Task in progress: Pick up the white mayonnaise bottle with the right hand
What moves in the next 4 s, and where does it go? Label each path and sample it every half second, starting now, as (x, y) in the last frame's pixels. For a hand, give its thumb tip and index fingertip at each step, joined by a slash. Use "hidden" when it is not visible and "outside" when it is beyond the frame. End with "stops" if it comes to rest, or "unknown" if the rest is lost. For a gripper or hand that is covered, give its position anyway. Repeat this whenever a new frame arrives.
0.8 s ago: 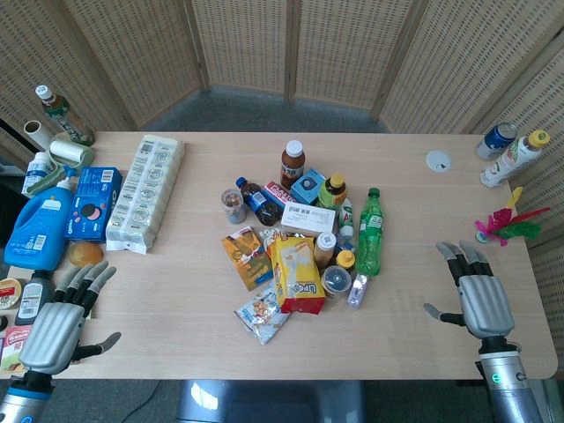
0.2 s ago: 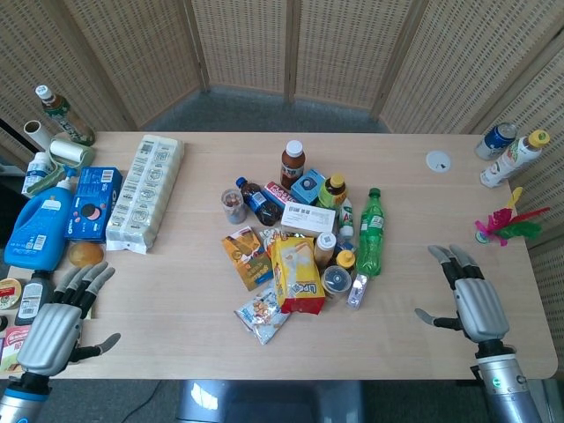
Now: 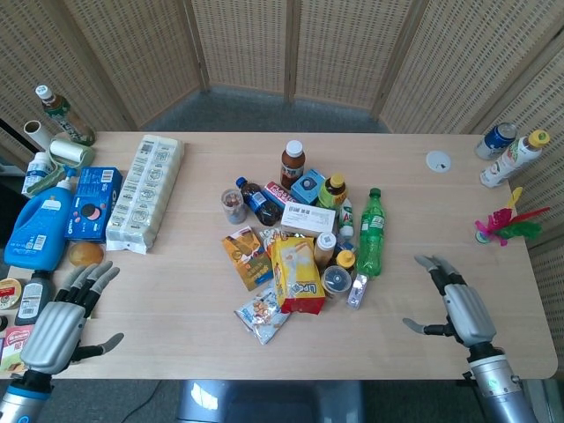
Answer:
white mayonnaise bottle with clear cap: (336, 283) (336, 283) (334, 281) (333, 279) (333, 279) (335, 280) (340, 276) (361, 260) (384, 238)
green soda bottle: (370, 234) (370, 234) (371, 234) (371, 234) (371, 234) (370, 234) (371, 234) (387, 235) (405, 237)
amber honey bottle with yellow nozzle: (342, 263) (342, 263) (339, 254) (336, 245) (337, 241) (337, 239) (337, 240) (339, 245) (342, 247)
small white bottle with green label: (345, 218) (345, 218) (346, 218) (349, 218) (350, 218) (350, 218) (351, 217) (361, 215) (372, 213)
left robot hand: (123, 335)/(119, 269) (123, 334)/(119, 268) (121, 334)/(117, 267) (120, 333)/(115, 267) (120, 333)/(114, 267) (116, 332)/(110, 266) (113, 332)/(106, 265) (115, 332)/(109, 266) (114, 336)/(107, 270)
right robot hand: (404, 320)/(415, 257) (363, 330)/(364, 269) (343, 325)/(342, 264) (336, 316)/(336, 255) (336, 308)/(338, 251) (332, 297)/(339, 255) (341, 289)/(345, 254) (365, 277)/(371, 238) (391, 259)/(400, 213)

